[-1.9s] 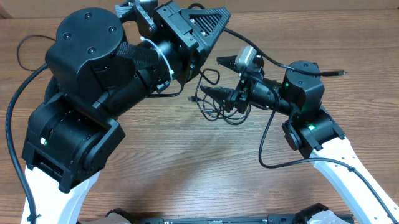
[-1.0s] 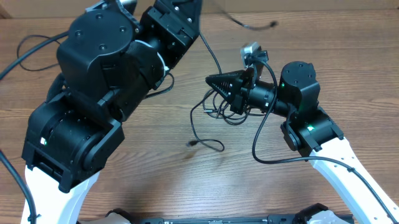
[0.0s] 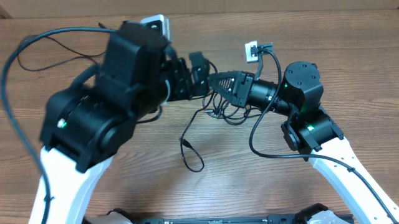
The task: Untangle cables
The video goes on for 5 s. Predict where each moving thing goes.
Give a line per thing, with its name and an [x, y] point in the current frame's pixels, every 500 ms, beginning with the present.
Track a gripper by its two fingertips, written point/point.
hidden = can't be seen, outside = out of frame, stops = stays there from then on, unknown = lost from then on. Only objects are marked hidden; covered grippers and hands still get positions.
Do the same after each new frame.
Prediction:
black USB cable: [195, 116] [198, 122] [198, 119] [199, 116] [200, 116] [201, 114] [203, 115] [200, 109] [199, 105] [202, 109] [206, 113]
robot's left gripper: [164, 71]/[206, 63] [191, 79]/[226, 64] [181, 77]/[213, 54] [198, 81]/[224, 59] [210, 81]/[226, 65] [212, 76]/[220, 69] [216, 73]/[217, 72] [215, 71]/[215, 71] [202, 70]/[202, 70] [196, 73]/[196, 73] [204, 71]/[204, 71]
robot's right gripper: [206, 78]/[206, 78] [202, 92]/[202, 92] [202, 90]/[202, 90] [203, 86]/[203, 86] [204, 85]/[204, 85] [205, 83]/[205, 83] [204, 87]/[205, 86] [203, 91]/[208, 87] [209, 93]/[221, 90] [203, 99]/[209, 92] [202, 103]/[207, 95]

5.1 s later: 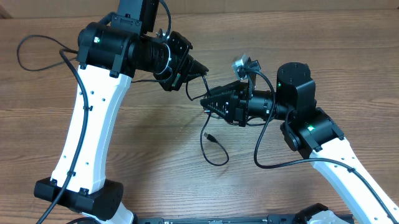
black USB cable: [206, 114] [198, 118] [199, 117] [199, 113] [199, 108] [194, 100] [176, 93] [164, 92] [157, 95] [130, 97] [103, 100]
robot's left gripper: [206, 70]/[206, 70] [205, 75]/[211, 62] [207, 75]/[213, 65] [211, 74]/[215, 68] [206, 70]/[206, 69] [199, 50]/[200, 50] [180, 41]/[180, 40] [141, 52]/[141, 52] [147, 56]/[147, 55] [107, 56]/[107, 56] [80, 70]/[80, 70]
robot's right gripper: [203, 101]/[207, 95] [205, 94]/[205, 94] [205, 92]/[205, 92] [205, 92]/[205, 92] [203, 95]/[207, 90] [204, 102]/[222, 91] [208, 101]/[230, 92] [209, 102]/[231, 94] stops

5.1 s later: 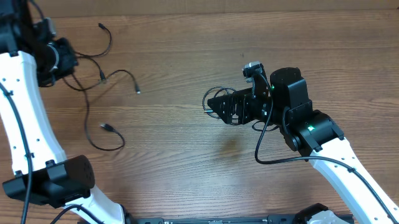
black USB cable: [97, 101] [81, 100] [68, 100] [60, 103] [56, 103] [56, 103] [55, 102] [42, 99] [41, 96] stops
robot's left gripper: [70, 70]/[70, 70] [44, 68]/[44, 68] [38, 79]/[39, 79] [8, 76]/[12, 73] [11, 99]/[34, 76] [17, 108]/[38, 86] [18, 96]/[18, 96] [7, 83]/[16, 66] [24, 116]/[36, 90] [18, 120]/[34, 93] [5, 141]/[25, 109]

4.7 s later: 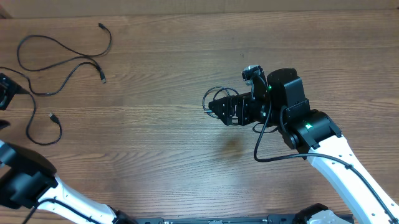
black USB cable: [39, 96] [39, 96] [39, 96] [39, 96] [42, 95] [50, 88] [53, 88] [54, 88] stops
robot's left gripper: [9, 123]/[27, 93] [14, 146]/[32, 115] [32, 156]/[44, 135] [42, 155]/[50, 139] [49, 139]/[49, 139] [63, 114]/[63, 112] [64, 106]/[58, 81] [42, 104]/[45, 79] [18, 73]/[34, 48] [13, 90]/[30, 66] [13, 86]/[29, 68]

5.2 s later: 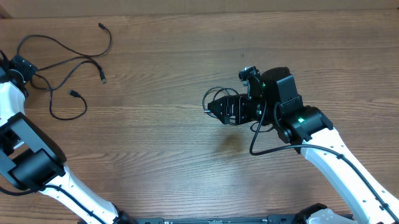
black USB cable: [57, 89] [57, 92] [55, 95] [48, 98] [43, 98] stops
robot's left gripper: [8, 81]/[24, 64] [20, 85]/[31, 72] [29, 83]/[29, 83] [13, 93]/[15, 90] [5, 100]/[16, 74] outside/[4, 31] [107, 70]/[128, 55] [177, 87]/[207, 88] [185, 93]/[217, 96] [172, 95]/[204, 93] [167, 97]/[199, 93]
robot's right gripper: [210, 107]/[234, 101] [210, 106]/[234, 101] [210, 106]/[234, 101] [211, 107]/[234, 102] [211, 108]/[234, 103] [211, 108]/[234, 103] [215, 112]/[240, 109] [264, 95]/[290, 106] [256, 100]/[280, 109] [245, 109]/[260, 117] [243, 111]/[254, 119]

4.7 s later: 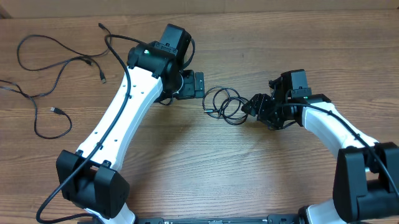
coiled black cable with silver plugs: [226, 106] [226, 106] [226, 106] [223, 105] [224, 98] [227, 98] [228, 100] [229, 99] [238, 101] [247, 102] [240, 101]
robot's left gripper: [168, 96]/[200, 92] [167, 97]/[199, 93] [167, 97]/[199, 93] [167, 97]/[199, 93] [176, 98]/[207, 94] [186, 98]/[216, 95] [180, 100]/[211, 97] [151, 105]/[182, 103] [142, 105]/[172, 101] [151, 104]/[183, 99] [173, 100]/[205, 97]
robot's right gripper: [243, 109]/[257, 117] [241, 111]/[251, 118] [237, 113]/[244, 117] [238, 114]/[238, 114] [238, 96]/[238, 96] [240, 90]/[240, 90] [239, 92]/[239, 92] [246, 91]/[246, 91] [264, 95]/[264, 95] [265, 91]/[265, 91] [252, 90]/[252, 90]

